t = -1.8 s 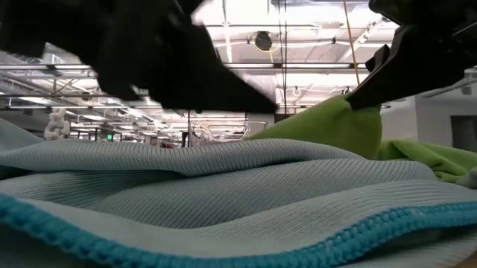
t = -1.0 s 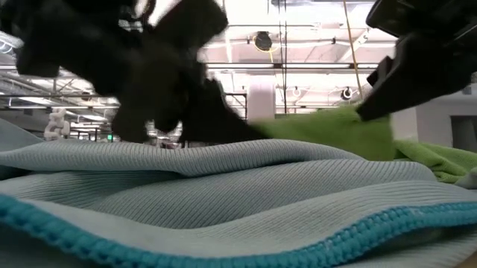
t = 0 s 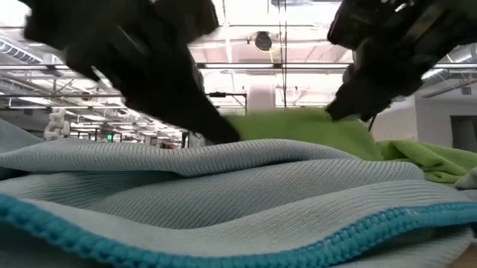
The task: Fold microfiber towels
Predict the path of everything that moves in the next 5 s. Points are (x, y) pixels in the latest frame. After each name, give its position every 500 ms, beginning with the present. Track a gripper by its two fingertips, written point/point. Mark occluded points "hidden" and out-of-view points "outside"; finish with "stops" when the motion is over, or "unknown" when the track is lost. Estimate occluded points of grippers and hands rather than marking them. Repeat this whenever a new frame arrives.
green microfiber towel: (302, 138) (289, 144) (287, 148) (287, 150) (289, 154) (291, 156) (291, 156) hidden hidden hidden hidden
robot's left gripper: (234, 143)/(234, 142) (219, 152)/(219, 152) (226, 158)/(226, 159) (230, 155)/(230, 156) (230, 148)/(232, 152) (247, 91)/(253, 90) (254, 110)/(259, 109) (248, 178)/(253, 184) (252, 123)/(255, 125) (259, 110)/(260, 116) (303, 168)/(310, 191)
robot's right gripper: (326, 127)/(325, 127) (303, 130)/(303, 131) (310, 149)/(310, 150) (313, 154)/(313, 154) (313, 152)/(314, 157) (327, 117)/(325, 123) (289, 114)/(288, 121) (289, 193)/(290, 192) (283, 157)/(284, 158) (354, 135)/(339, 134) (385, 170)/(350, 151)

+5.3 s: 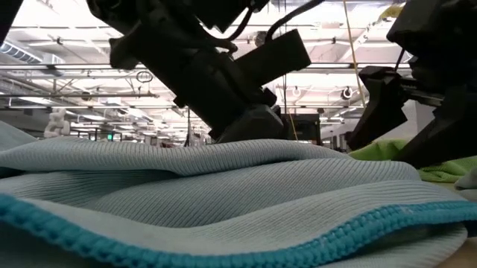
green microfiber towel: hidden hidden hidden hidden (328, 150) (321, 150) (305, 146) (281, 123) (255, 96) (232, 85) (230, 108)
robot's left gripper: (299, 181)/(304, 198) (297, 190)/(297, 193) (301, 178)/(302, 179) (313, 162)/(313, 162) (313, 158)/(314, 159) (278, 150)/(288, 175) (264, 156)/(278, 179) (263, 160)/(267, 170) (248, 113)/(248, 113) (231, 82)/(231, 82) (233, 96)/(233, 96)
robot's right gripper: (382, 178)/(348, 156) (362, 200)/(335, 172) (351, 188)/(330, 161) (335, 200)/(319, 170) (323, 182)/(321, 175) (315, 186)/(315, 185) (304, 170)/(303, 169) (299, 158)/(299, 157) (296, 133)/(296, 129) (316, 110)/(315, 107) (329, 110)/(330, 106)

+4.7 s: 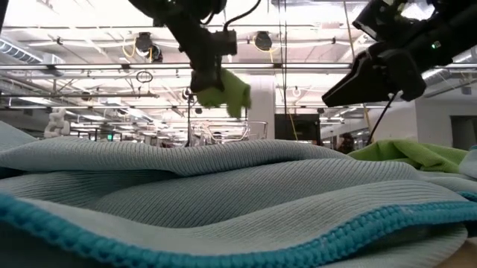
green microfiber towel: (224, 91) (234, 119) (233, 132) (229, 136) (226, 140) hidden hidden hidden hidden hidden hidden
robot's left gripper: (224, 88)/(224, 88) (233, 113)/(233, 114) (232, 132)/(232, 134) (229, 139)/(230, 144) (227, 143)/(226, 150) (225, 138)/(226, 138) (222, 135)/(223, 131) (231, 142)/(231, 140) (228, 150)/(228, 150) (230, 137)/(230, 137) (225, 152)/(225, 152)
robot's right gripper: (323, 109)/(323, 105) (331, 109)/(332, 105) stops

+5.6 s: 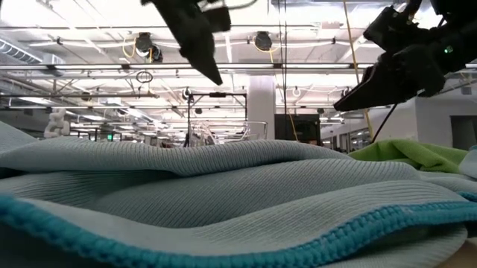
robot's left gripper: (219, 86)/(219, 86) (195, 62)/(195, 62) outside outside outside (170, 12)/(164, 6) (200, 52)/(199, 47) (209, 62)/(210, 59) (211, 63)/(212, 59) (214, 59)/(215, 56) (218, 54)/(219, 49)
robot's right gripper: (336, 114)/(335, 113) (350, 101)/(348, 111) (417, 57)/(395, 84) outside outside (431, 129)/(400, 133) (404, 95)/(386, 104) (356, 80)/(352, 89) (388, 96)/(372, 106) outside outside

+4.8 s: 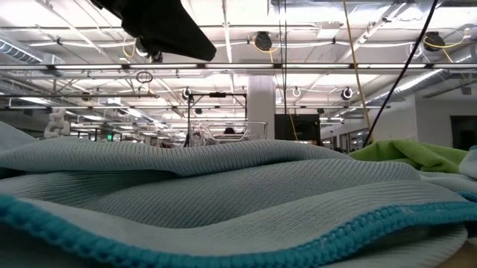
light blue microfiber towel: (462, 176) (462, 176) (462, 174) (457, 161) (451, 147) (443, 121) (435, 106) (431, 99) (429, 89) (428, 88) (429, 92)
robot's left gripper: (214, 59)/(216, 55) (222, 46)/(224, 41) (218, 38)/(218, 29) (224, 55)/(222, 47) (245, 48)/(245, 39) (262, 30)/(263, 18) (327, 23)/outside (358, 40)/outside (365, 36)/outside (371, 40)/(376, 37) (374, 45)/(407, 16)
robot's right gripper: outside outside outside outside outside (449, 88)/(448, 88) (389, 49)/(389, 49) (378, 41)/(377, 42) (365, 22)/(365, 23) (374, 8)/(373, 9) (374, 5)/(373, 6)

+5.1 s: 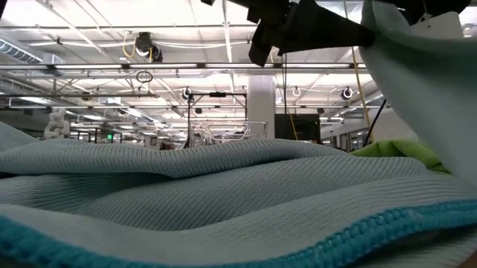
light blue microfiber towel: (429, 93) (429, 108) (425, 98) (421, 91) (418, 90) (415, 88) (412, 88) (408, 88) (398, 93) (384, 104) (371, 115)
robot's left gripper: (371, 41)/(414, 2) (382, 62)/(388, 59) (375, 17)/(376, 16) outside outside outside outside outside outside (264, 65)/(272, 53) outside
robot's right gripper: (371, 6)/(371, 7) (376, 2)/(375, 4) outside outside/(429, 25) (435, 12)/(388, 40) (411, 5)/(367, 33) (393, 6)/(351, 37) (367, 19)/(332, 47) (337, 27)/(336, 30) (327, 38)/(327, 39) (321, 84)/(321, 84)

